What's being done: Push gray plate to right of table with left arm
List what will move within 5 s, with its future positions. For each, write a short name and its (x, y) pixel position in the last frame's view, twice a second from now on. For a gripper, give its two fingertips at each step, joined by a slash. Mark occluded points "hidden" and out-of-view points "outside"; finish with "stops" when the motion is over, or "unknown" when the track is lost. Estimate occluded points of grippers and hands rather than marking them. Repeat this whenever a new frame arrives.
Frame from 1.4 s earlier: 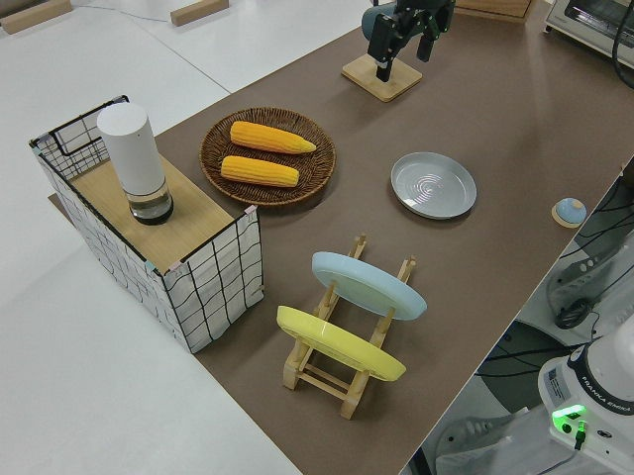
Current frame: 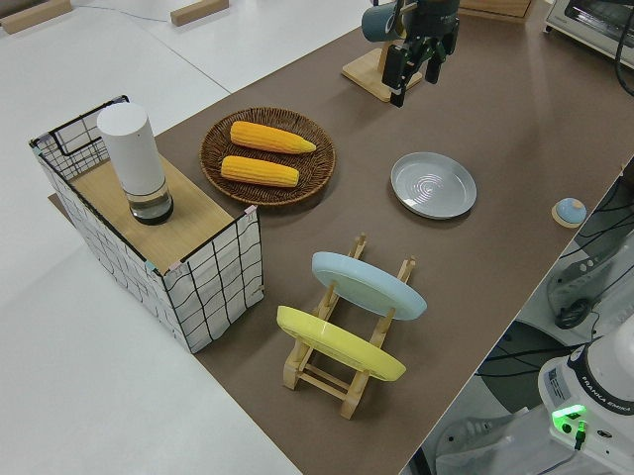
gray plate: (434, 186) (434, 186) (434, 186) (434, 186) (435, 186) (441, 184) (466, 160) (491, 137) (513, 115) (523, 103) (529, 95)
black robot gripper: (396, 106)/(431, 82) (402, 147)/(433, 123) (408, 188)/(435, 163) (410, 212)/(435, 188) (411, 220)/(430, 201) (418, 211)/(422, 207) (446, 186)/(449, 182) (473, 160)/(477, 156) (499, 137)/(502, 133) (510, 125)/(513, 121) (514, 116)/(520, 108)

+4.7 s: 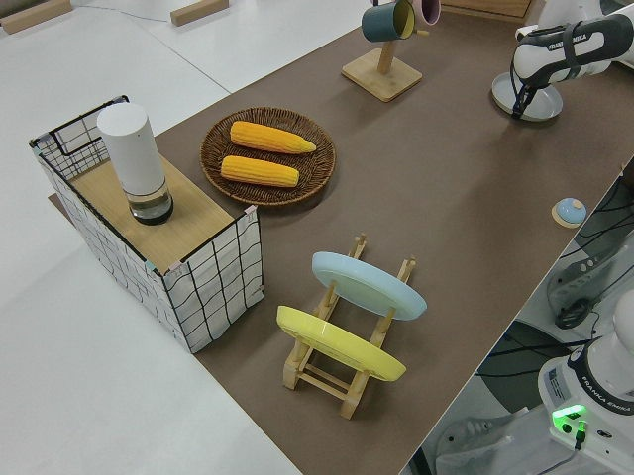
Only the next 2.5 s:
black robot gripper: (515, 119)/(518, 115) (513, 113)/(522, 102) (511, 108)/(526, 89) (489, 106)/(509, 84) (464, 104)/(488, 81) (428, 95)/(460, 75)

